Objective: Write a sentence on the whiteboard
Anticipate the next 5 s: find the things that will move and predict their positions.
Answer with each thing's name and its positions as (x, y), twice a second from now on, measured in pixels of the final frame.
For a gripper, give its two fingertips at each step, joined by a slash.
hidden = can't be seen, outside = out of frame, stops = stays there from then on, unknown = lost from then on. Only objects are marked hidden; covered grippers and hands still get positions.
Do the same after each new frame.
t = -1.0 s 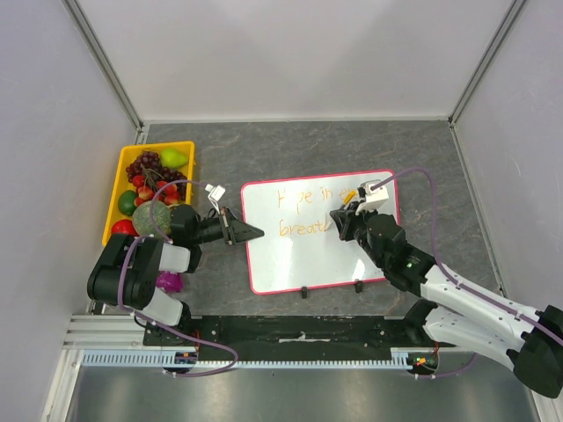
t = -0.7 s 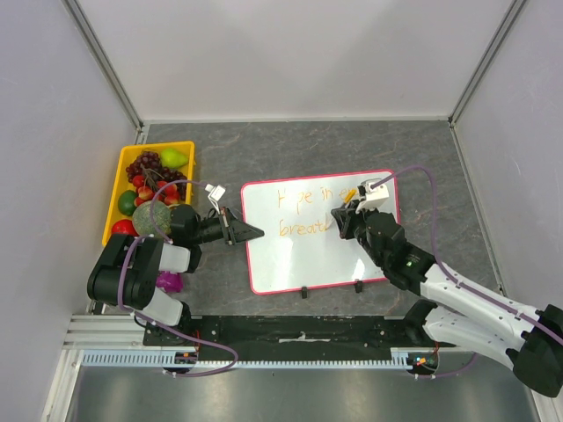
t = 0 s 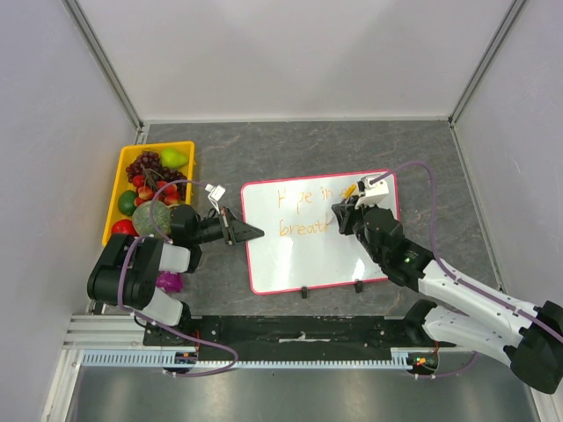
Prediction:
white marker with orange cap: (341, 203) (345, 202) (347, 207) (348, 210) (349, 212) (353, 210) (356, 210) stops
robot's right gripper: (338, 205)/(338, 205) (341, 202)/(341, 202) (342, 207)/(342, 207) (342, 212)/(342, 212) (343, 213)/(343, 213) (349, 210)/(349, 210) (352, 210)/(352, 210) stops

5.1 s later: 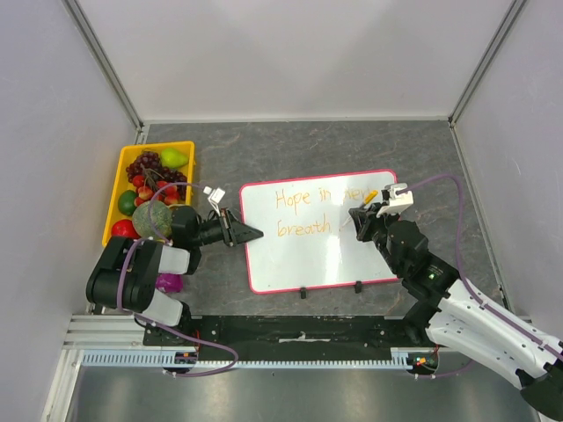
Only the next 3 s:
white marker with orange cap: (359, 209) (355, 212) (350, 239) (360, 270) (366, 306) (370, 314) (370, 315)
robot's left gripper: (260, 233)/(262, 233) (243, 224)/(256, 228) (222, 208)/(240, 208) (224, 198)/(243, 197) (228, 198)/(246, 198) (232, 200)/(250, 200) (219, 209)/(241, 204)
robot's right gripper: (354, 209)/(354, 209) (350, 212)/(350, 212) (343, 242)/(343, 242) (353, 272)/(353, 272) (356, 279)/(378, 286) (355, 267)/(379, 272) (350, 249)/(377, 250)

